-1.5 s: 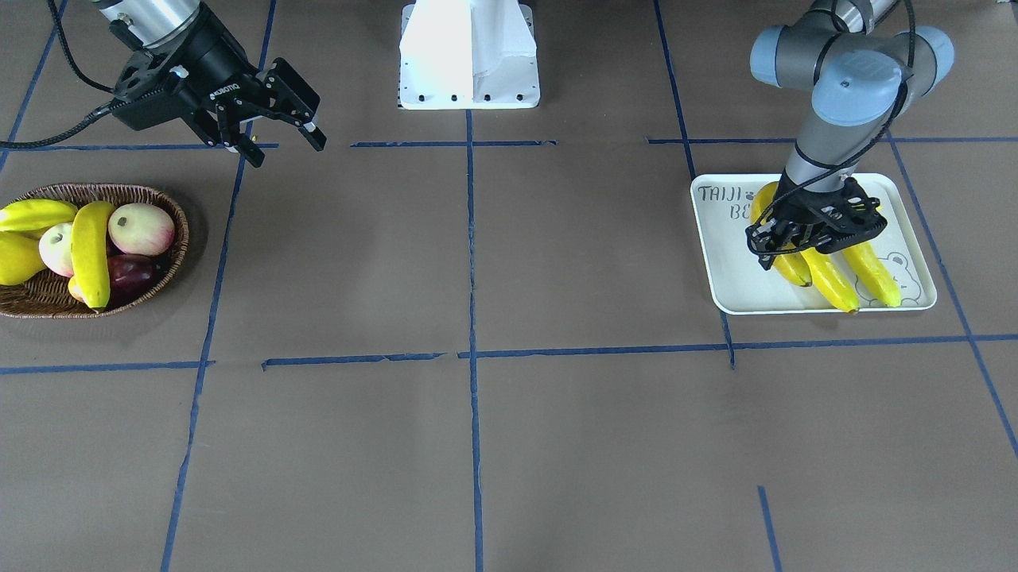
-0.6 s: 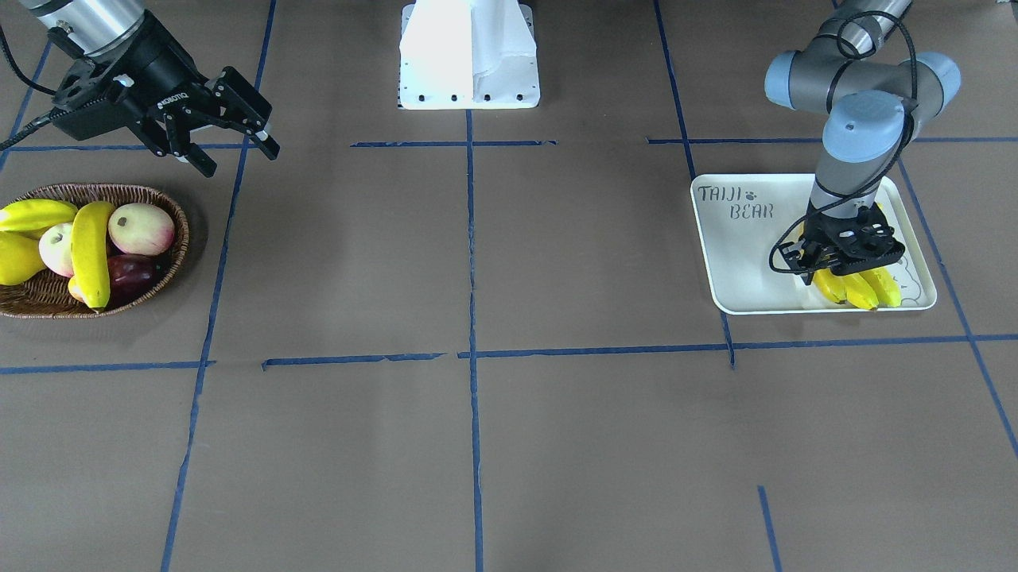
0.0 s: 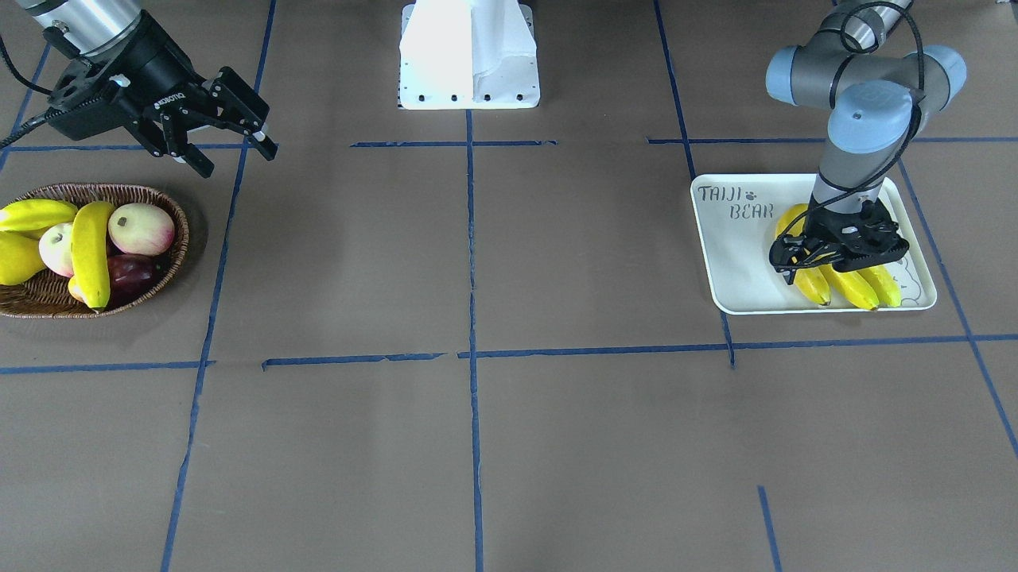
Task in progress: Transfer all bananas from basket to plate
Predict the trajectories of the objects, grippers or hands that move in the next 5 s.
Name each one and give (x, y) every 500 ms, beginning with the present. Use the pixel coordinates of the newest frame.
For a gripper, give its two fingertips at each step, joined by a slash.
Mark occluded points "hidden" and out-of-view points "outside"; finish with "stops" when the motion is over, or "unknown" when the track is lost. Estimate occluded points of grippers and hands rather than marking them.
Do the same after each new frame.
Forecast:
long yellow banana: (91, 253) (91, 253) (91, 253) (91, 253) (91, 252) (91, 249) (91, 247) (166, 232) (257, 215) (349, 197) (398, 181)
robot's left gripper: (841, 270)/(791, 281) (823, 258)/(768, 270) (760, 240)/(706, 256) (727, 236)/(674, 250) (724, 239)/(671, 252) (723, 239)/(670, 252) (722, 239)/(668, 252) (719, 239)/(665, 252) (684, 240)/(630, 249) (622, 247)/(574, 249) (578, 243)/(534, 244)
robot's right gripper: (272, 156)/(214, 173) (221, 161)/(161, 176) (131, 175)/(65, 186) (105, 211)/(38, 219) (110, 226)/(45, 234) (116, 224)/(56, 233) (106, 219)/(83, 223) (76, 196)/(52, 201) (152, 209)/(130, 214) (339, 171)/(318, 177) (440, 139)/(419, 146)

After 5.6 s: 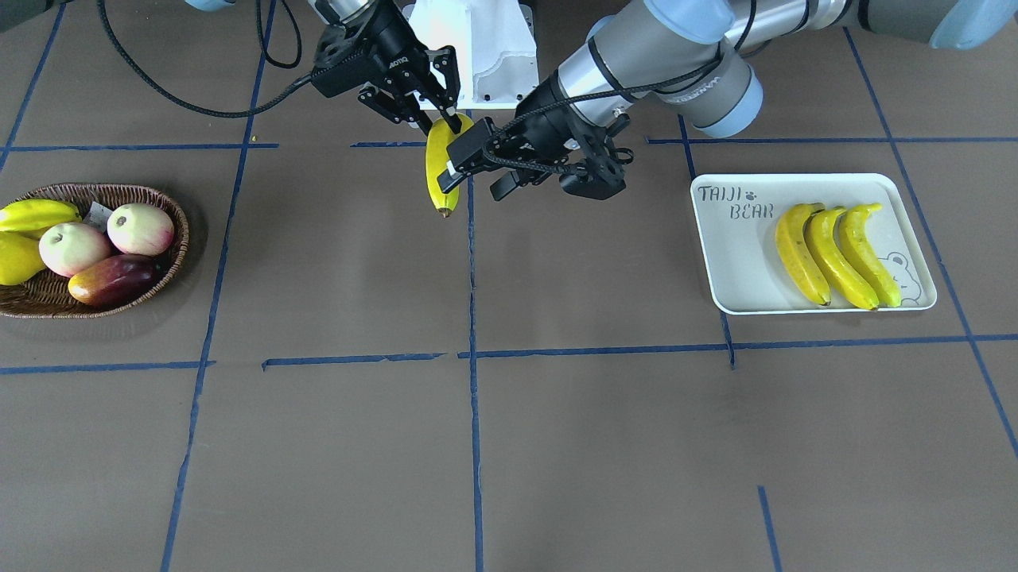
long yellow banana: (441, 162) (443, 161) (446, 161) (467, 171) (567, 228) (638, 242) (702, 244) (765, 246) (757, 249) stops
robot's left gripper: (490, 195)/(441, 186) (463, 184)/(417, 174) (446, 186)/(428, 182) (459, 197)/(441, 194) (558, 257)/(543, 257) (725, 283)/(711, 286) (785, 275)/(771, 279) (781, 270)/(765, 274) (789, 260)/(749, 269) (799, 246)/(755, 249) (946, 240)/(886, 235)
robot's right gripper: (459, 130)/(439, 137) (461, 125)/(441, 133) (462, 123)/(439, 132) (471, 98)/(416, 123) (433, 66)/(379, 94) (337, 123)/(280, 139) (284, 160)/(224, 171) (274, 162)/(214, 173) (241, 178)/(179, 188) (99, 232)/(29, 243) outside

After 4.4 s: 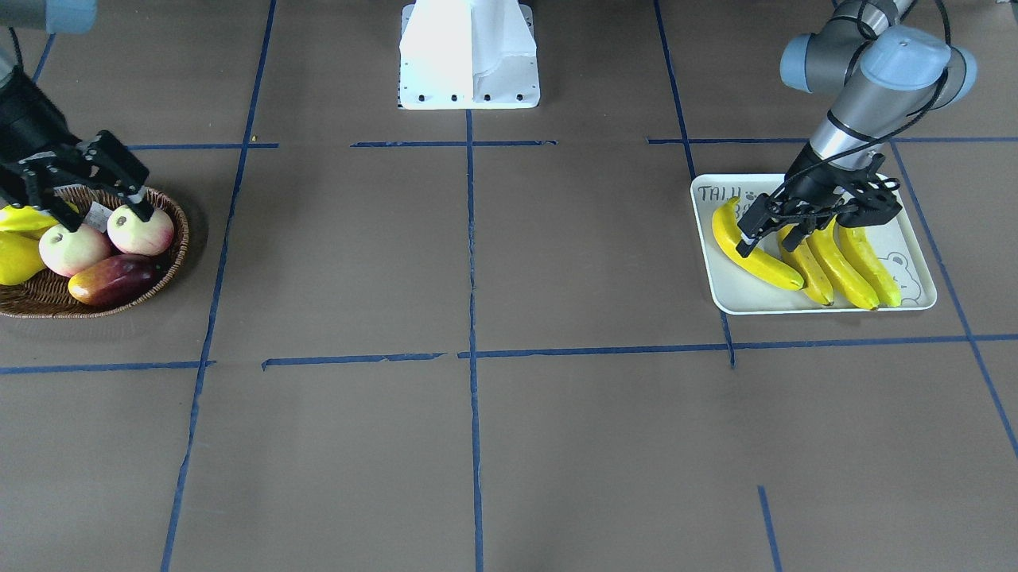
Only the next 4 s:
robot's left gripper: (784, 251)/(742, 256) (893, 242)/(838, 240) outside/(998, 216) outside outside stops
robot's right gripper: (150, 217)/(83, 227) outside outside outside outside outside outside stops

